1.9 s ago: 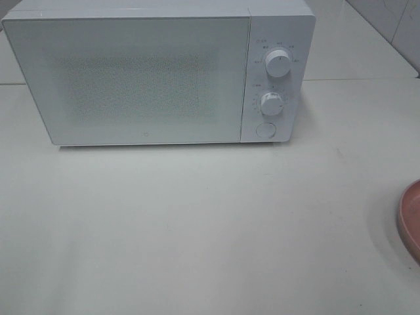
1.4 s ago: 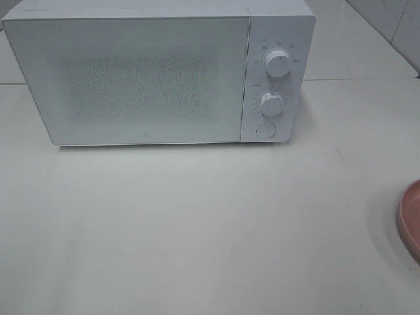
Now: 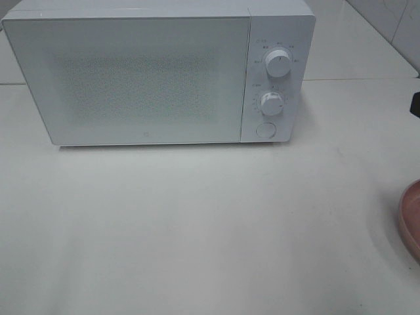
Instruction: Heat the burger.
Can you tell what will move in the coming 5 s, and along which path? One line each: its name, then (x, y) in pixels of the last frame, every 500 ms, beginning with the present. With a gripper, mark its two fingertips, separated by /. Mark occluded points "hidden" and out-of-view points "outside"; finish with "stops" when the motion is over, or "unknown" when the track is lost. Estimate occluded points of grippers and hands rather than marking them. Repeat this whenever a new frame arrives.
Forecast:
black robot gripper: outside outside (334, 95)/(342, 97) (305, 111)/(312, 113) (290, 121)/(297, 123) (294, 122)/(299, 125) (303, 128)/(305, 134) (296, 145)/(297, 151) (283, 163)/(285, 170) (277, 150)/(278, 156) (271, 136)/(272, 141)

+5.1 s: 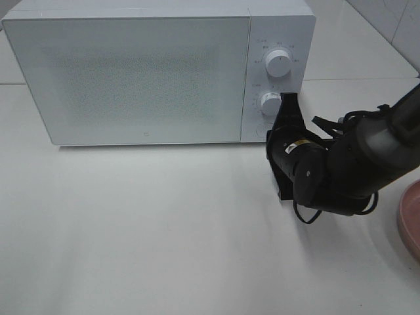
white microwave door: (136, 81) (136, 81) (136, 81) (136, 81) (136, 81) (130, 98) (99, 131) (58, 156) (46, 162) stops
black robot gripper: (270, 133)/(270, 138) (267, 130)/(267, 135) (264, 128)/(264, 132) (262, 127)/(263, 131) (262, 127)/(263, 132) (262, 128)/(262, 132) (262, 127)/(262, 132) (262, 124)/(263, 129) (264, 141)/(266, 146) (261, 171)/(265, 174) (299, 199)/(306, 200)

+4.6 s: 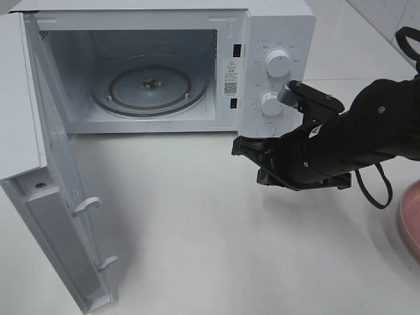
pink plate: (412, 220) (412, 220) (412, 220) (412, 220) (412, 220) (412, 220) (412, 220) (415, 224) (418, 228) hidden hidden
black robot gripper: (260, 177)/(265, 180) (308, 205)/(316, 205) (348, 218)/(366, 212) (378, 225)/(408, 215) (395, 216)/(419, 207) (385, 240)/(419, 226) (386, 243)/(419, 229) (400, 242)/(419, 232) (410, 242)/(419, 235) (418, 248)/(419, 242) (419, 245)/(419, 239)

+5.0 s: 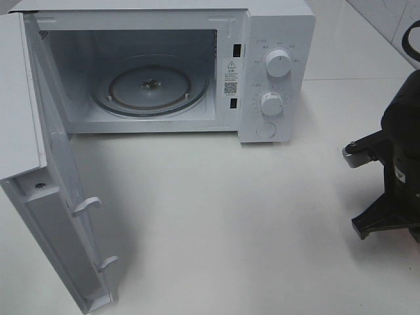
pink plate: hidden hidden hidden hidden (388, 213) (369, 212) (336, 204) (300, 205) (262, 209) (244, 199) (233, 183)
burger: hidden hidden hidden hidden (395, 182) (370, 182) (326, 168) (283, 167) (241, 171) (221, 166) (208, 153)
black robot gripper: (419, 245)/(419, 239) (419, 247)/(419, 240) (419, 252)/(419, 244) (413, 240)/(414, 231) (405, 224)/(406, 213) (382, 217)/(383, 206) (348, 204)/(349, 193) (315, 202)/(316, 191) (283, 203)/(283, 192) (268, 189)/(268, 178) (257, 169)/(257, 158)

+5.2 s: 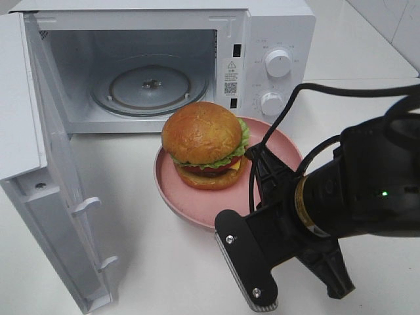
pink plate: (230, 175) (228, 177) (219, 150) (196, 155) (194, 144) (180, 129) (161, 118) (153, 106) (148, 94) (146, 86) (140, 84)
burger: (205, 145) (201, 149) (196, 119) (174, 123) (172, 114) (162, 100) (146, 89) (139, 79) (133, 68) (135, 60) (129, 61)
black robot gripper: (253, 159)/(254, 148) (252, 154)/(253, 143) (248, 125)/(248, 114) (233, 127)/(233, 116) (225, 118)/(225, 107) (208, 103)/(208, 93) (188, 90)/(188, 80) (176, 78)/(176, 69) (164, 68)/(164, 59) (161, 63)/(161, 54) (155, 64)/(155, 55)

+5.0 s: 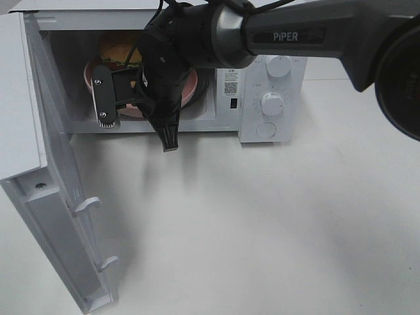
black robot gripper: (155, 64)/(155, 55) (153, 73)/(154, 57) (151, 82)/(152, 59) (158, 92)/(160, 55) (172, 110)/(175, 54) (195, 134)/(201, 70) (218, 158)/(226, 85) (286, 179)/(296, 100) (370, 209)/(382, 123) outside outside

